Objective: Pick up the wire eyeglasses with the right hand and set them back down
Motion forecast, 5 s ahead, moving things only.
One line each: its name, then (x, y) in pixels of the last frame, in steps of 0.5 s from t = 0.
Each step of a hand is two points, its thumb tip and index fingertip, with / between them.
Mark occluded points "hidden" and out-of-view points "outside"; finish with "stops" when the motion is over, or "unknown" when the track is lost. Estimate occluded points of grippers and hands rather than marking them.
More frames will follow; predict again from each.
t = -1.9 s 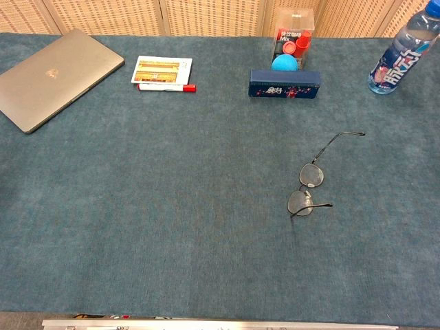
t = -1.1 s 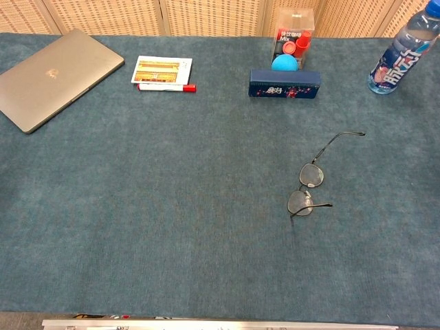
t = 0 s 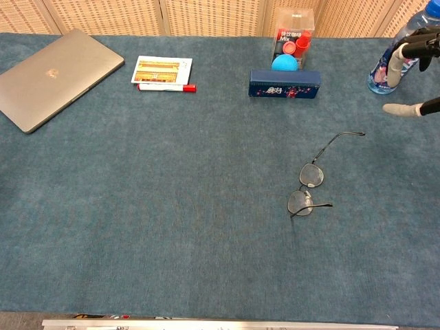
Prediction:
white and black robot hand: (384, 107)/(392, 86) (364, 114)/(370, 93) (344, 122)/(349, 104) (346, 120)/(352, 107) (342, 123)/(348, 112) (332, 133)/(337, 122) (324, 144)/(329, 133) (317, 155)/(321, 145) (313, 165)/(316, 156) (313, 171)/(316, 161) (310, 175)/(313, 166)

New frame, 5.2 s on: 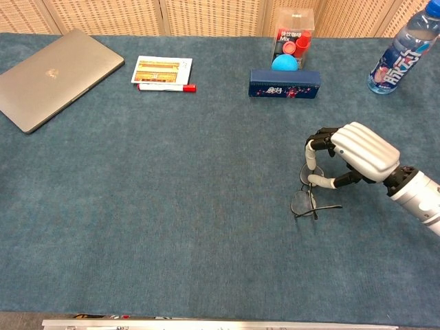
white and black robot hand: (309, 177)/(312, 168) (311, 181)/(313, 173) (309, 173)/(311, 164) (300, 164)/(305, 154) (301, 163)/(307, 157) (300, 196)/(305, 191) (312, 206)/(315, 201) (316, 204)/(319, 200) (321, 193)/(324, 189) (324, 181)/(327, 177) (321, 171)/(324, 167)

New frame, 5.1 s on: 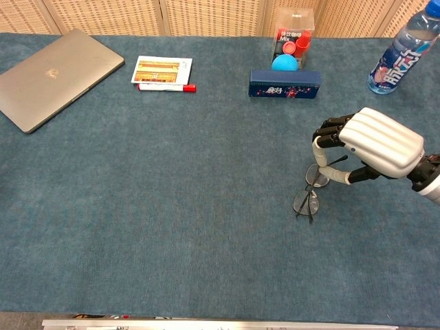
white and black robot hand: (320, 169)/(323, 165) (320, 166)/(323, 163) (318, 168)/(320, 165) (320, 172)/(322, 168) (319, 175)/(321, 171) (314, 167)/(317, 164) (310, 168)/(313, 165) (310, 171)/(313, 167) (320, 156)/(323, 153) (330, 142)/(333, 138) outside

